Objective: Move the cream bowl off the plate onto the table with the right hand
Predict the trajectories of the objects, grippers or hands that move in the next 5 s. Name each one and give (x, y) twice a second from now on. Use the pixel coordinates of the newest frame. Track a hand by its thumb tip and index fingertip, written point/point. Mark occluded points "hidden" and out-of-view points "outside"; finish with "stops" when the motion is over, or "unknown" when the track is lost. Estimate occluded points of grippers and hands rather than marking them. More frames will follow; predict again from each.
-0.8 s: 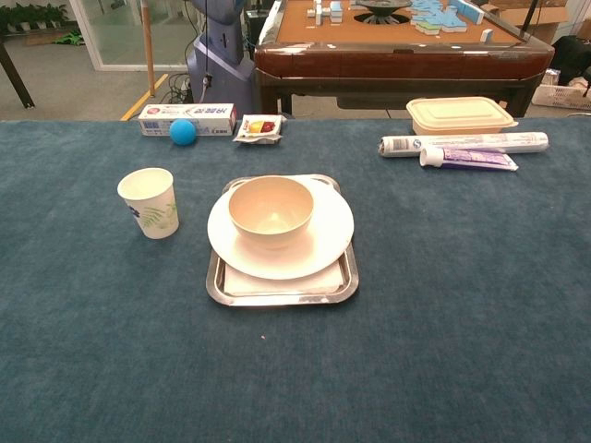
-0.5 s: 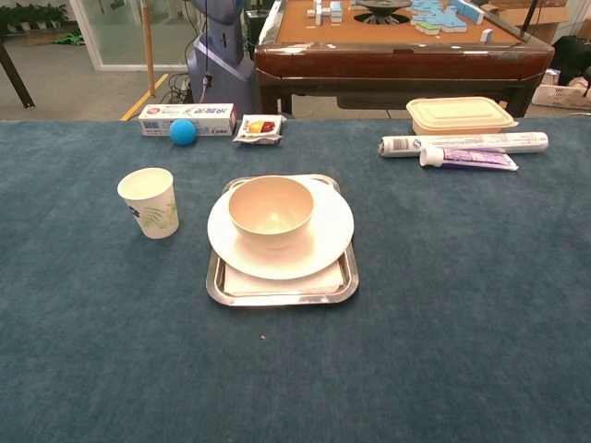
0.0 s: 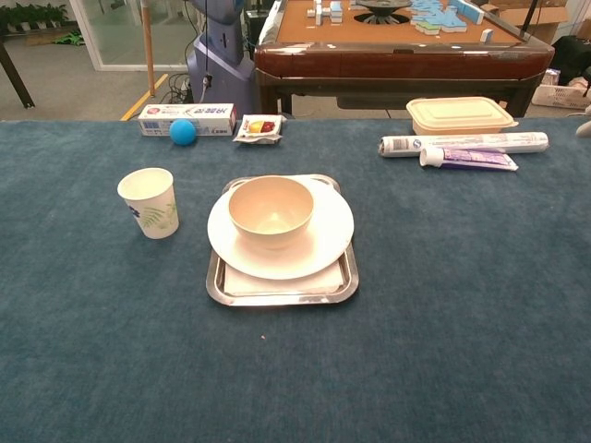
right robot hand: (589, 203)/(577, 134) (589, 212)/(559, 142) (529, 214)/(480, 147) (466, 213)/(404, 151) (431, 214)/(371, 158) (410, 210)/(356, 161) (390, 202)/(341, 157) (357, 210)/(307, 161) (315, 224)/(265, 170) (292, 233)/(245, 180) (280, 238)/(234, 187)

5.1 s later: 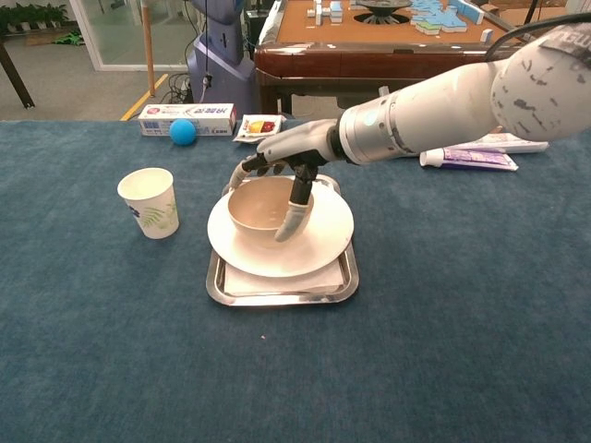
cream bowl: (271, 211) (271, 211) (269, 209) (278, 190) (325, 175) (416, 184) (446, 223) (448, 247) (449, 257) stops
right robot hand: (278, 239)/(232, 188) (276, 232)/(235, 186) (274, 229)/(236, 186) (285, 209)/(243, 165) (335, 195)/(286, 146) (432, 209)/(370, 150) (467, 252)/(401, 191) (480, 283)/(406, 217) (513, 279)/(425, 202) (547, 234)/(463, 150) outside

